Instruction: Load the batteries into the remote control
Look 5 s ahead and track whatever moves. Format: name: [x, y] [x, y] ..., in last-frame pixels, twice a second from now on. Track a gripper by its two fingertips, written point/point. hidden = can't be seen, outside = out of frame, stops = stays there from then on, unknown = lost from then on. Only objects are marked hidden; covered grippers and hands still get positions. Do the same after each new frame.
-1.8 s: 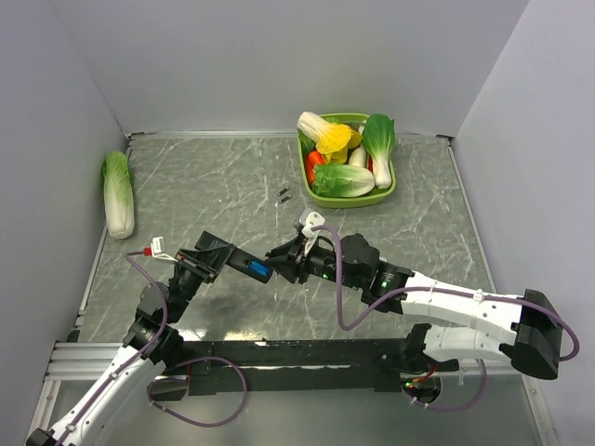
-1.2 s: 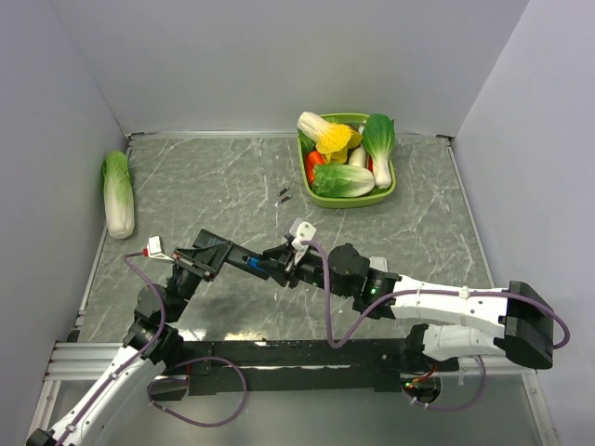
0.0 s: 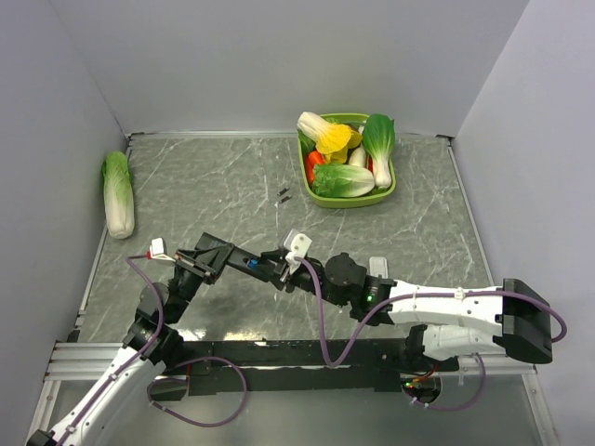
robot's right gripper: [254, 264]/[260, 254] [254, 265]/[259, 255] [253, 267]/[259, 257] [250, 268]/[256, 258] [252, 268]/[258, 259] [253, 269]/[259, 259] [252, 272]/[257, 262] [251, 270]/[257, 261] [251, 271]/[258, 260] [251, 275]/[260, 260] [251, 290]/[267, 259]

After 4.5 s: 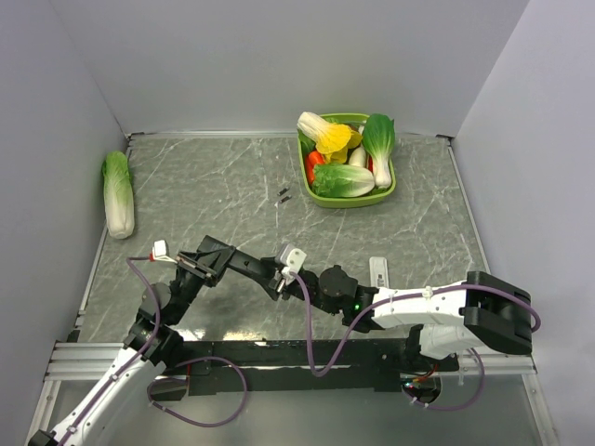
robot's left gripper: [233, 248]/[232, 246] [232, 245]/[231, 244] [234, 242]/[233, 241] [240, 242]/[239, 241] [242, 243]/[242, 243] [243, 244]/[242, 244] [246, 247]/[245, 247] [245, 246]/[246, 246] [243, 245]/[244, 244] [238, 247]/[240, 245] [234, 250]/[238, 245]
robot's right gripper: [251, 275]/[260, 260] [252, 290]/[268, 258] [257, 269]/[275, 242] [256, 271]/[271, 252] [253, 268]/[265, 255] [254, 270]/[259, 265] [255, 274]/[259, 270] [269, 268]/[278, 250] [261, 289]/[276, 258] [248, 281]/[264, 252] [253, 263]/[259, 254]

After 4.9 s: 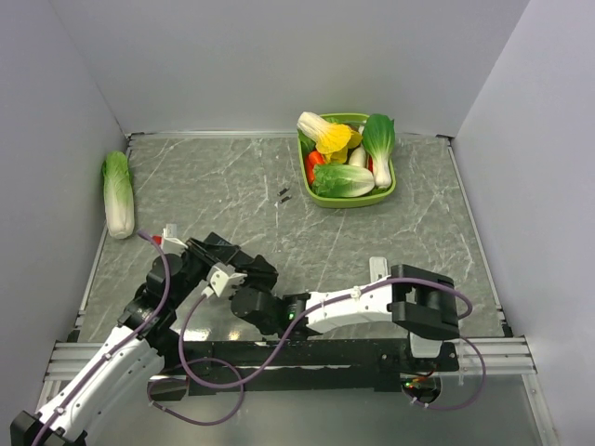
black remote control: [239, 260] [264, 253] [317, 245] [383, 236] [416, 239] stops
robot's left gripper: [235, 249]/[237, 247] [209, 245]/[222, 228] [138, 238]/[160, 228] [139, 244]/[166, 234] [139, 244]/[166, 234] [139, 244]/[166, 235] [138, 244]/[165, 234] [136, 245]/[163, 234] [133, 248]/[159, 235] stops
robot's right gripper: [253, 263]/[258, 255] [267, 270]/[273, 262] [323, 268]/[330, 266] [366, 245]/[370, 249] [404, 239]/[406, 245] [407, 235]/[413, 250] [421, 237]/[434, 263] [444, 218]/[459, 244] [425, 200]/[440, 222] [416, 200]/[443, 213] [428, 220]/[464, 226]

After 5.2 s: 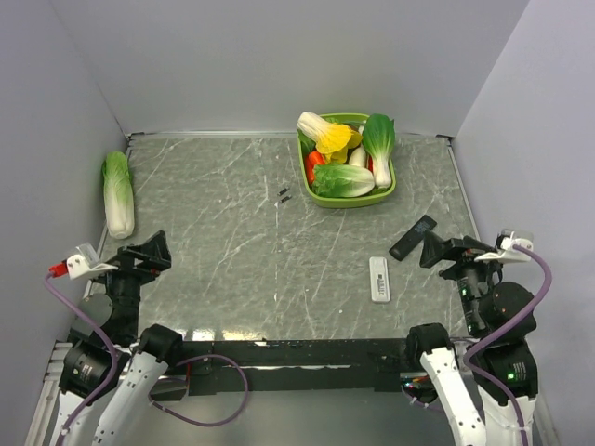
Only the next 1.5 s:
robot's right gripper: [428, 228]/[464, 234] [425, 236]/[462, 239] [411, 235]/[447, 235] [411, 235]/[447, 235]

